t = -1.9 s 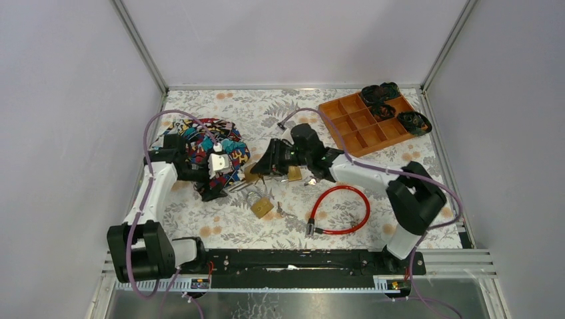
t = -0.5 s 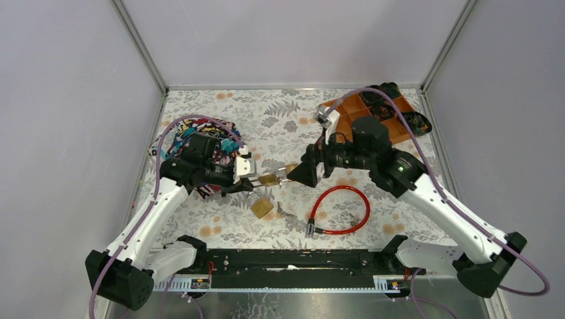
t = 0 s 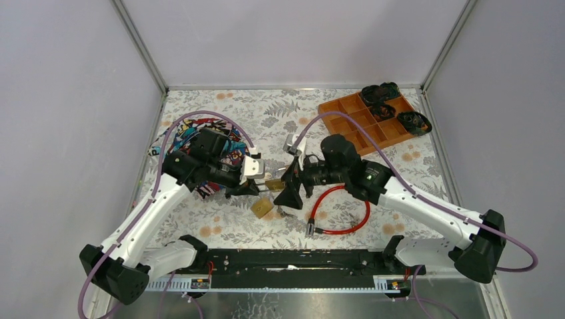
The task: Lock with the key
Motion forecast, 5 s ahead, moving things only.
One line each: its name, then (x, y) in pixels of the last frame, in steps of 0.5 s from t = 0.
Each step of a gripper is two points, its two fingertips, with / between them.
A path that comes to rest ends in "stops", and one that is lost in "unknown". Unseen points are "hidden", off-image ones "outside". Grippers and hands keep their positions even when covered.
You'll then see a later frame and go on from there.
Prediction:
long-shackle brass padlock: (269, 186) (269, 187) (285, 165) (297, 154) (299, 156) (305, 155) (314, 151) (333, 130) (342, 118) (338, 127) (342, 129)
robot's left gripper: (260, 193)/(260, 194) (260, 195)/(260, 196) (267, 166)/(270, 194) (275, 147)/(275, 172) (279, 155)/(279, 157) (287, 159)/(287, 159) (297, 158)/(297, 158) (316, 134)/(316, 134) (326, 116)/(326, 116) (323, 130)/(323, 131) (332, 121)/(332, 122)
robot's right gripper: (274, 201)/(281, 179) (271, 191)/(272, 189) (295, 167)/(296, 164) (311, 156)/(311, 151) (309, 157)/(309, 153) (311, 155)/(311, 150) (315, 151)/(314, 146) (326, 129)/(328, 123) (336, 115)/(338, 109) (327, 129)/(329, 124) (333, 119)/(335, 114)

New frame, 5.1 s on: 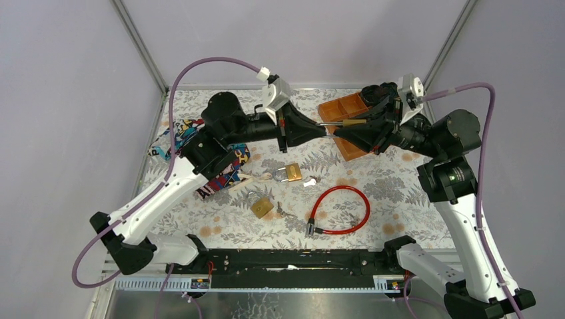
long-shackle brass padlock: (343, 130) (331, 135) (319, 143) (311, 160) (306, 158) (283, 143) (251, 202) (229, 217) (211, 223) (206, 223) (206, 221)
small silver keys: hidden hidden (346, 143) (335, 165) (335, 169) (341, 174) (303, 211) (255, 218) (240, 224) stops
robot's left gripper: (329, 133)/(329, 133) (326, 148)/(326, 150) (300, 148)/(300, 149) (294, 161)/(294, 162) (294, 162)/(294, 163) (267, 139)/(267, 140) (241, 211)/(240, 212) (212, 217)/(212, 218) (190, 226)/(190, 226) (191, 194)/(194, 204) (189, 149)/(203, 166)
robot's right gripper: (330, 128)/(332, 123) (330, 140)/(330, 135) (331, 161)/(340, 135) (334, 166)/(342, 142) (329, 163)/(329, 163) (341, 171)/(341, 171) (302, 215)/(302, 215) (246, 217)/(246, 217) (244, 220)/(244, 220) (235, 224)/(242, 220) (266, 158)/(285, 149)

